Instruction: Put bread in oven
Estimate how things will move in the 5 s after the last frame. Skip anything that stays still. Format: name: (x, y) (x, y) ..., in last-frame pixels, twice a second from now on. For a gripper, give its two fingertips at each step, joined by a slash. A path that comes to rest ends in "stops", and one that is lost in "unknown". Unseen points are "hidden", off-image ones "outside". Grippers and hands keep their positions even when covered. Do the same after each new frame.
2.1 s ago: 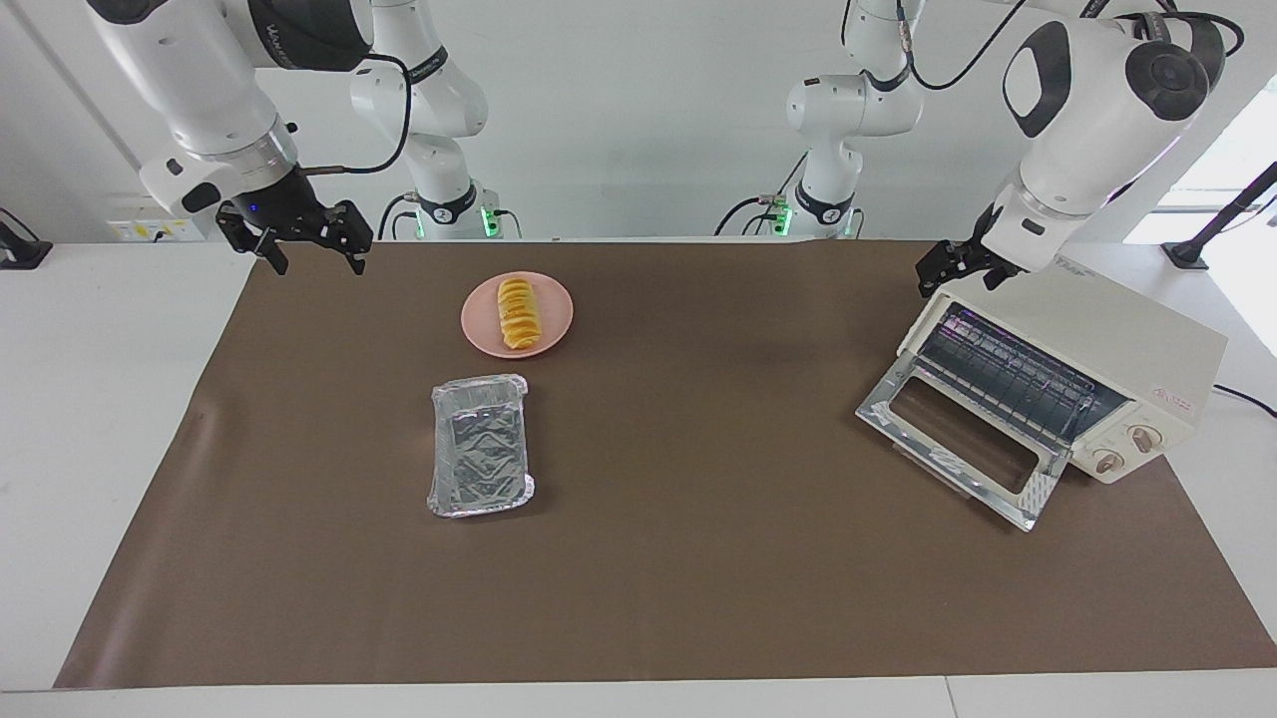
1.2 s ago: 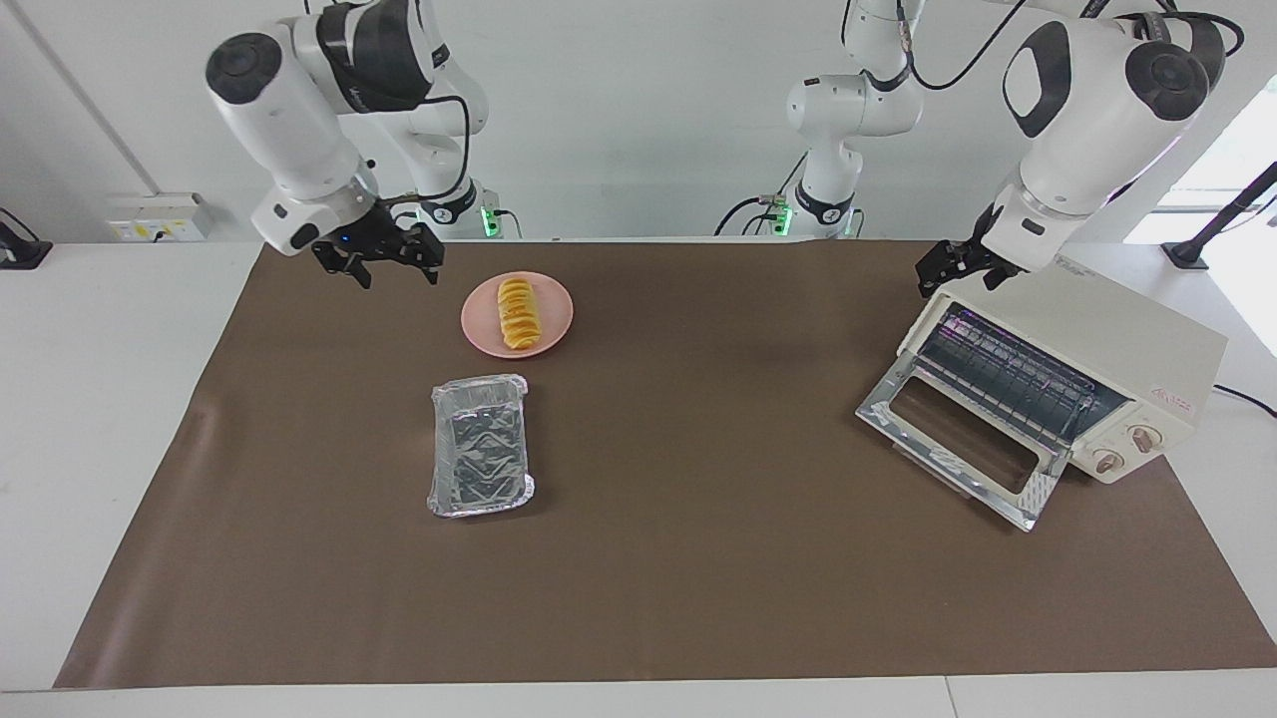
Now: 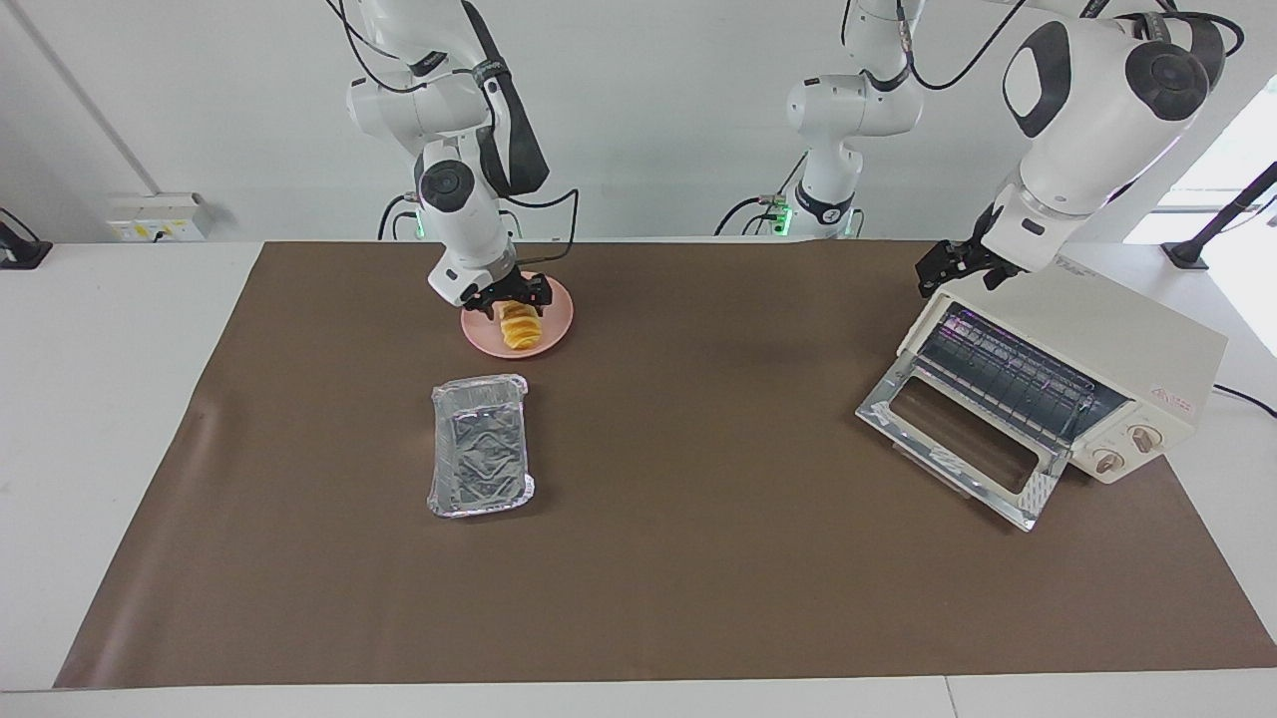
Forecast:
yellow ridged bread loaf: (519, 313) (520, 313) (519, 304) (486, 332) (477, 375) (486, 421) (499, 441) (501, 447) (501, 447) (501, 447) (514, 446)
robot's right gripper: (493, 317)/(539, 314) (506, 317)/(534, 315) (515, 305)/(522, 304) (481, 315)/(486, 315) (460, 402)/(467, 401) (481, 428)/(487, 427) (492, 439)/(498, 438) (484, 448)/(505, 445) (394, 442)/(452, 437) (409, 441)/(457, 439) (442, 442)/(443, 442)

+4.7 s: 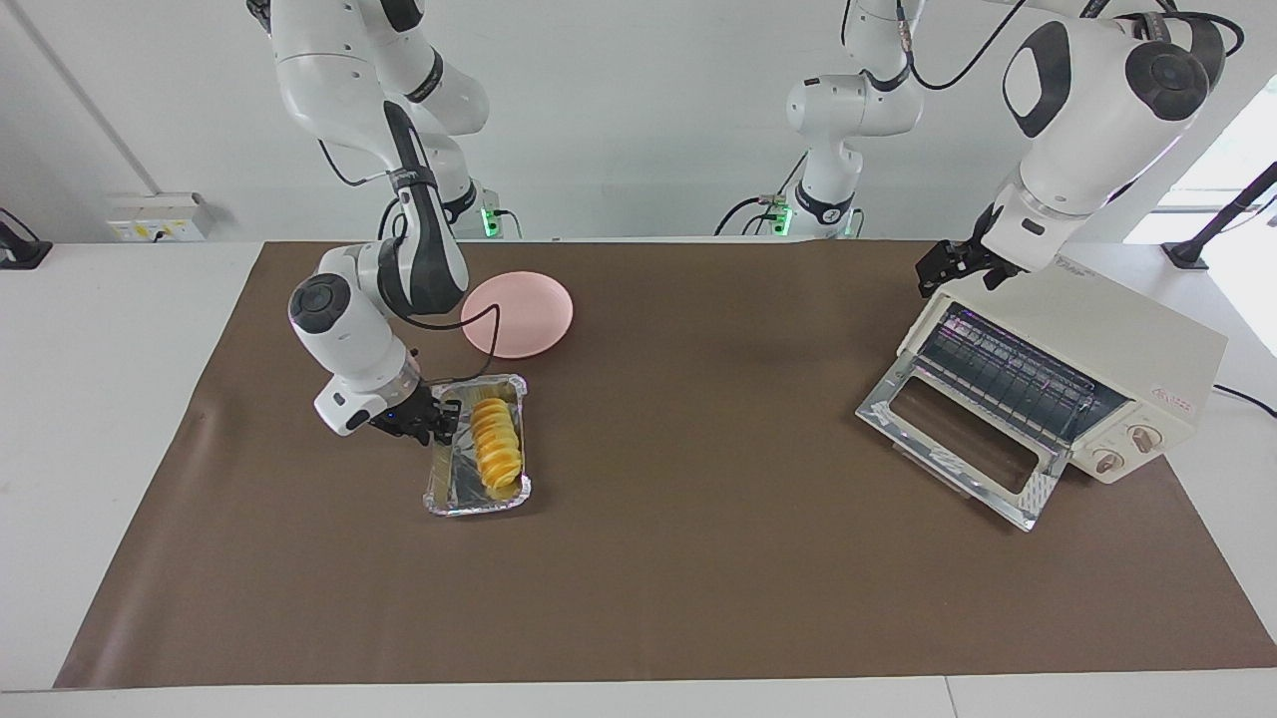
yellow ridged bread loaf: (497, 445) (529, 446) (652, 427) (733, 431) (757, 442) stops
aluminium foil tray: (477, 443) (517, 444) (643, 425) (725, 430) (750, 440) stops
robot's left gripper: (928, 292)/(989, 284) (928, 292)/(989, 284) (928, 292)/(989, 284) (928, 292)/(989, 284) (928, 292)/(989, 284) (928, 292)/(989, 284) (928, 292)/(989, 284) (925, 295)/(986, 288) (838, 327)/(900, 322) (746, 395)/(805, 388) (682, 419)/(737, 411)
robot's right gripper: (425, 441)/(449, 440) (455, 445)/(455, 445) (594, 415)/(596, 414) (704, 422)/(706, 422) (698, 435)/(710, 433) (649, 435)/(701, 432) (522, 403)/(588, 398) (367, 338)/(437, 331) (314, 284)/(386, 284) (297, 290)/(368, 291) (289, 293)/(359, 295)

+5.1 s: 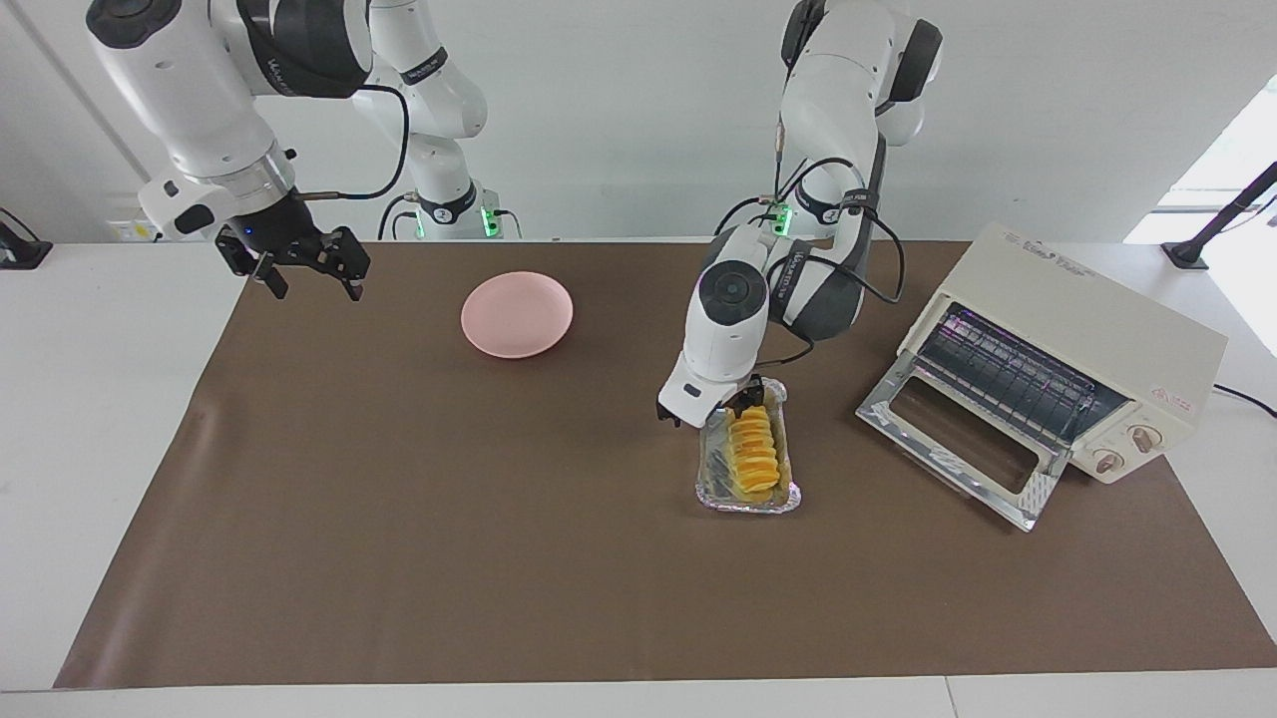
yellow ridged bread loaf: (752, 447) (752, 447) (753, 447) (782, 443) (901, 425) (981, 407) (996, 385) (1002, 369) (1006, 363) stops
aluminium foil tray: (746, 443) (746, 443) (748, 443) (780, 440) (899, 427) (981, 411) (999, 392) (1006, 377) (1010, 371) stops
robot's left gripper: (679, 422)/(735, 414) (678, 436)/(726, 429) (687, 433)/(705, 430) (713, 428)/(714, 428) (855, 432)/(856, 431) (935, 430)/(935, 429) (968, 408)/(968, 407) (963, 389)/(964, 388) (971, 383)/(971, 382) (977, 378)/(977, 377) (969, 405)/(997, 368)

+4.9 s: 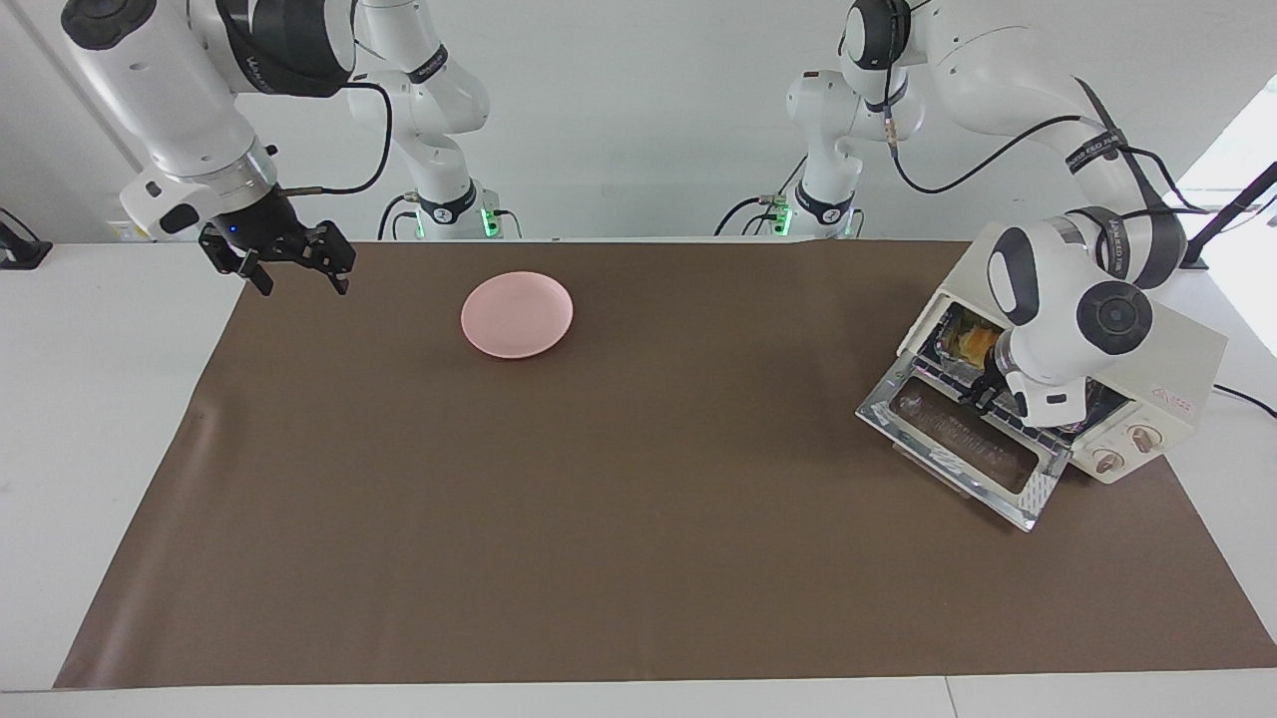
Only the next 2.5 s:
robot's left gripper: (969, 401)/(993, 368) (990, 398)/(1037, 363) (995, 270)/(1060, 259) (967, 241)/(1034, 237) (973, 243)/(1038, 242) (976, 246)/(1041, 245)

